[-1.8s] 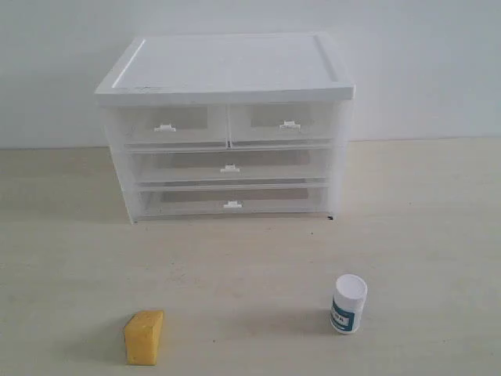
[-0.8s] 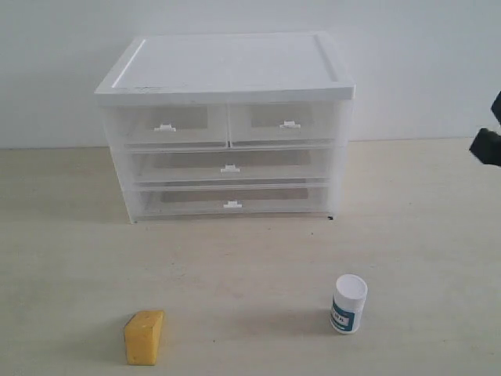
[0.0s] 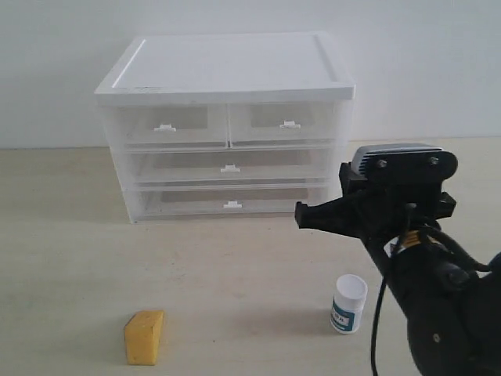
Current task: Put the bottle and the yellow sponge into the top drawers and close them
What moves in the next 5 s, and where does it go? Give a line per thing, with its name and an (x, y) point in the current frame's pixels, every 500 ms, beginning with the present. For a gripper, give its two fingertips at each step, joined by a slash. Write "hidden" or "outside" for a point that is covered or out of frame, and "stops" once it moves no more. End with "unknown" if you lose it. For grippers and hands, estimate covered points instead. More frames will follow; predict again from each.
small clear plastic drawer: (282, 116) (282, 116) (282, 116) (282, 116) (282, 116) (283, 119) (291, 137) (299, 155) (300, 160) stops
robot's right gripper: (348, 168)/(348, 168) (287, 152)/(326, 151) (276, 148)/(323, 147) (273, 122)/(320, 123) (279, 118)/(314, 117) (284, 119)/(304, 119) (283, 138)/(305, 137) (290, 184)/(315, 182) (278, 193)/(344, 190) (257, 219)/(327, 208) (271, 250)/(278, 247)

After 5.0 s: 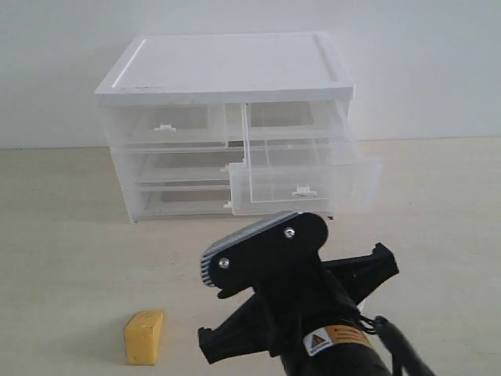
white bottle with teal label: (348, 304) (348, 304) (348, 304) (348, 304) (348, 304) (348, 304) (348, 304) (348, 304) (346, 300) (332, 280) (307, 214)
robot's right gripper: (271, 250)/(278, 247) (303, 253)/(303, 253) (337, 272)/(337, 272) (350, 292)/(350, 291) (386, 300)/(387, 300) (365, 307)/(387, 293) (317, 315)/(384, 282) (322, 303)/(375, 280) (332, 302)/(355, 292) (328, 291)/(352, 279) (281, 225)/(306, 215)

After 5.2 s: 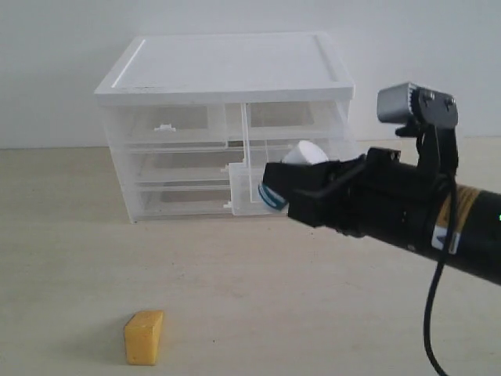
white bottle with teal label: (294, 175) (323, 106) (326, 119) (308, 131) (283, 168) (283, 168) (283, 168) (296, 161) (329, 144) (327, 147) (324, 154)
robot's right gripper: (269, 174)/(294, 171) (310, 85)/(330, 106) (313, 106)/(324, 133) (305, 91)/(318, 137) (291, 81)/(314, 116) (313, 107)/(313, 106) (273, 136)/(274, 136) (293, 135)/(293, 134) (322, 120)/(327, 118) (309, 126)/(346, 106) (275, 132)/(311, 120)

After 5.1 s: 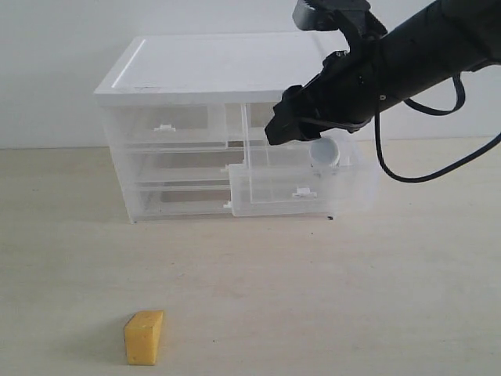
white bottle with teal label: (323, 156) (325, 157) (327, 158) (322, 162) (305, 172) (301, 176) (301, 176) (300, 172) (299, 164) (292, 139) (289, 127)
small clear plastic drawer: (300, 160) (300, 160) (299, 160) (298, 161) (297, 161) (297, 161) (297, 161) (297, 157) (296, 152) (289, 131) (285, 122)
robot's right gripper: (271, 133)/(307, 123) (291, 95)/(329, 79) (369, 124)/(370, 123) (347, 150)/(348, 150) (315, 141)/(315, 141) (307, 180)/(307, 180) (304, 188)/(304, 188) (297, 152)/(297, 152) (307, 198)/(307, 198) (296, 145)/(296, 144) (285, 108)/(285, 108)

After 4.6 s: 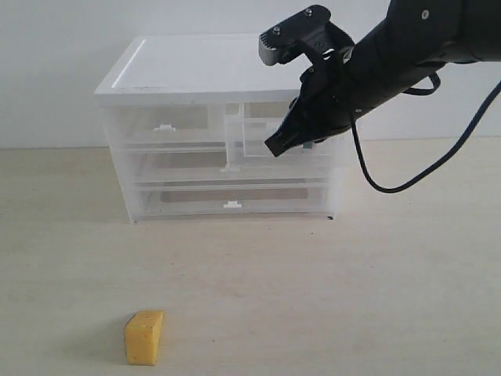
white bottle with teal label: (290, 134) (288, 125) (286, 117) stops
small clear plastic drawer: (287, 126) (285, 121) (282, 116) stops
robot's right gripper: (293, 131)/(293, 131) (284, 104)/(285, 104) (297, 113)/(297, 113) (303, 119)/(303, 119) (340, 132)/(341, 132) (494, 97)/(494, 97) outside outside outside outside outside

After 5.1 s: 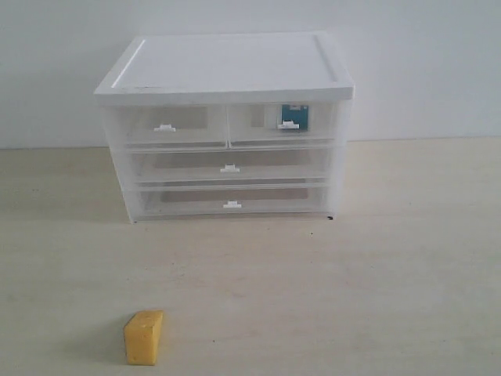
robot's left gripper: outside outside outside outside outside (40, 136)/(43, 137) (109, 154)/(112, 154) (133, 156)/(164, 165) (118, 128)/(172, 139) (130, 140)/(180, 149) (135, 124)/(180, 131)

